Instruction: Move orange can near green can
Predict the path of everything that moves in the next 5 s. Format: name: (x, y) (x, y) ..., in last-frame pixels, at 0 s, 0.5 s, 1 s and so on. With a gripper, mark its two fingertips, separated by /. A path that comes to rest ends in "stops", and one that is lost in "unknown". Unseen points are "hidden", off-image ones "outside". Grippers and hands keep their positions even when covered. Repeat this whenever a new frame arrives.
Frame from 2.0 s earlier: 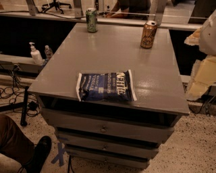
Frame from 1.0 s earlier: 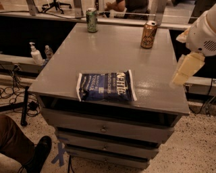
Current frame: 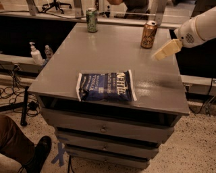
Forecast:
orange can: (148, 34) (148, 34) (148, 34) (148, 34) (148, 34) (146, 35) (144, 35) (141, 26) (139, 18) (134, 17) (121, 14)
robot gripper: (153, 57)/(170, 31) (150, 54)/(166, 31) (147, 51)/(161, 30) (144, 45)/(155, 29) (140, 39)/(149, 27) (138, 37)/(144, 28) (135, 35)/(140, 28) (133, 26)/(138, 21) (132, 18)/(136, 13) (127, 17)/(131, 12) (113, 14)/(118, 10)

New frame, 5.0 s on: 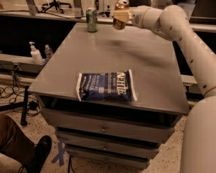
orange can: (121, 14) (109, 15) (102, 16) (99, 19) (99, 21) (99, 23) (101, 24) (103, 24) stops
robot gripper: (113, 14)/(118, 10) (101, 14)/(106, 10) (95, 16)/(100, 11) (92, 19)/(97, 14) (91, 21)/(97, 16) (92, 22)/(97, 17) (93, 23)/(99, 18) (94, 24)/(100, 17) (92, 26)/(100, 15) (96, 25)/(107, 13) (111, 18)/(121, 10)

